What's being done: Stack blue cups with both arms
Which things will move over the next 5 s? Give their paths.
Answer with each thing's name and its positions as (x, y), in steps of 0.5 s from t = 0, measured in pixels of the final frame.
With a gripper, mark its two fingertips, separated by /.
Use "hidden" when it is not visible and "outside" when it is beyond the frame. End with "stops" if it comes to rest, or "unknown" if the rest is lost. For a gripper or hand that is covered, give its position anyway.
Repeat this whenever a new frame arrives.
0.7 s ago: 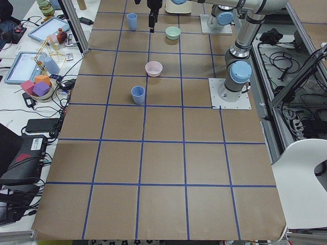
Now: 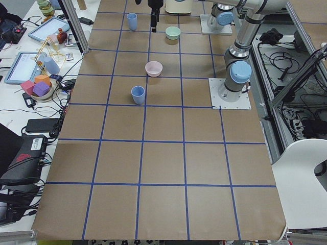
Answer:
blue cup: (138, 95) (138, 95) (138, 95) (138, 95) (139, 86) (142, 70) (144, 53) (147, 47) (149, 46) stops
robot's left gripper: (154, 33)/(157, 23) (149, 44)/(151, 34) (136, 74)/(137, 65) (141, 88)/(140, 79) (140, 89)/(140, 87) (137, 77)/(137, 76) (142, 47)/(142, 46) (150, 37)/(150, 37) (151, 40)/(151, 40) (151, 39)/(150, 32) (154, 39)/(154, 29)

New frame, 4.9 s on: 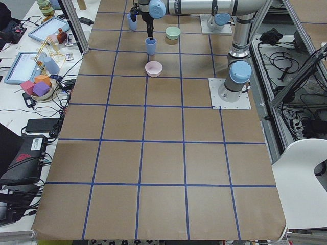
blue cup: (132, 21) (132, 21) (132, 21) (132, 21) (132, 21) (134, 20) (137, 21) (146, 30) (149, 33) (150, 34) (150, 36)
robot's left gripper: (152, 40)/(153, 30) (157, 32)/(158, 22) (154, 32)/(155, 22) (148, 31)/(150, 21) stops
robot's right gripper: outside (131, 6)/outside (132, 13)/(134, 7) (133, 16)/(135, 10) (134, 18)/(134, 17) (133, 15)/(133, 15) (139, 16)/(139, 16) (149, 27)/(149, 26) (152, 29)/(152, 28) stops

